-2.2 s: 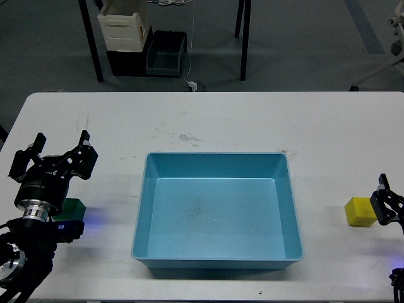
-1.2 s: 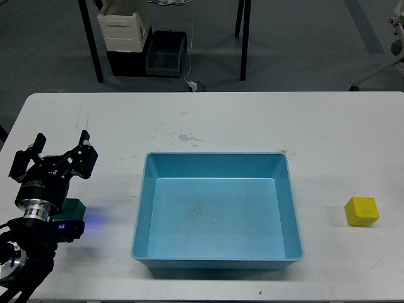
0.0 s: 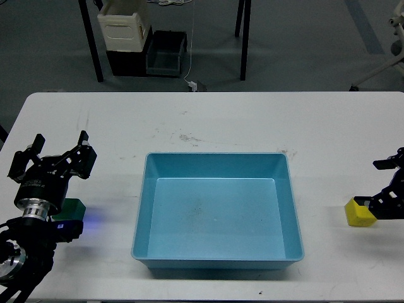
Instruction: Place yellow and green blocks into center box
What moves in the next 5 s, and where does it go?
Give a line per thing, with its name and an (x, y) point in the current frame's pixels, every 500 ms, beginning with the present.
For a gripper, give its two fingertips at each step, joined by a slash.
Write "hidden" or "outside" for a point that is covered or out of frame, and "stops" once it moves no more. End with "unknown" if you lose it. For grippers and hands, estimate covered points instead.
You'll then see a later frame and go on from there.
yellow block: (362, 211) (362, 211) (362, 211) (362, 212) (362, 212) (363, 213) (362, 210) (332, 151) (287, 144) (249, 194) (239, 206)
robot's left gripper: (46, 134)/(86, 132) (45, 133)/(85, 131) (45, 135)/(85, 133) (45, 135)/(85, 133) (45, 136)/(85, 133) (43, 136)/(84, 133) (43, 136)/(83, 133) (36, 135)/(77, 131) (30, 133)/(72, 129) stops
robot's right gripper: (360, 197)/(378, 164) (348, 235)/(363, 204) (350, 218)/(366, 188) (351, 223)/(368, 195) (353, 229)/(368, 201) (358, 231)/(370, 208) (365, 217)/(367, 213) (340, 125)/(341, 123) (269, 164)/(270, 161) (260, 208)/(260, 200) (237, 220)/(239, 195)

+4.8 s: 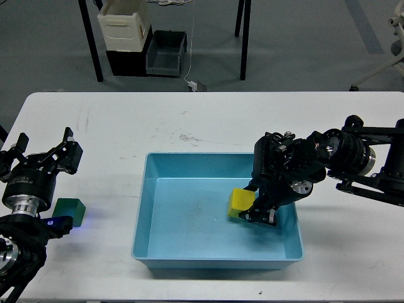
yellow block: (242, 203) (234, 210) stops
robot's left gripper: (29, 133)/(71, 129) (29, 133)/(70, 129) outside/(45, 108) outside/(23, 83) outside outside (40, 40)/(24, 46) (74, 171)/(52, 144) (54, 206)/(33, 179) (67, 217)/(47, 192) (72, 219)/(53, 196)
robot's right gripper: (248, 208)/(248, 200) (240, 224)/(244, 189) (212, 139)/(228, 107) (144, 46)/(168, 34) outside/(276, 16) outside/(379, 81) outside outside outside outside outside

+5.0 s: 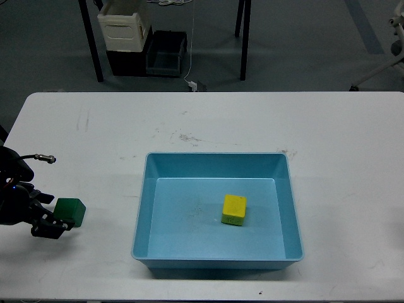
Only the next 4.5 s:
green block: (69, 212) (69, 212) (80, 207) (85, 205) (99, 169) (115, 123) (167, 143) (186, 180) (192, 205) (191, 206)
robot's left gripper: (72, 219)/(52, 196) (69, 219)/(58, 207) (76, 218)/(61, 201) (93, 205)/(79, 193) (91, 195)/(86, 191) (100, 111)/(95, 107) (213, 156)/(210, 147) (199, 192)/(198, 175) (202, 205)/(198, 169) (234, 75)/(223, 87)

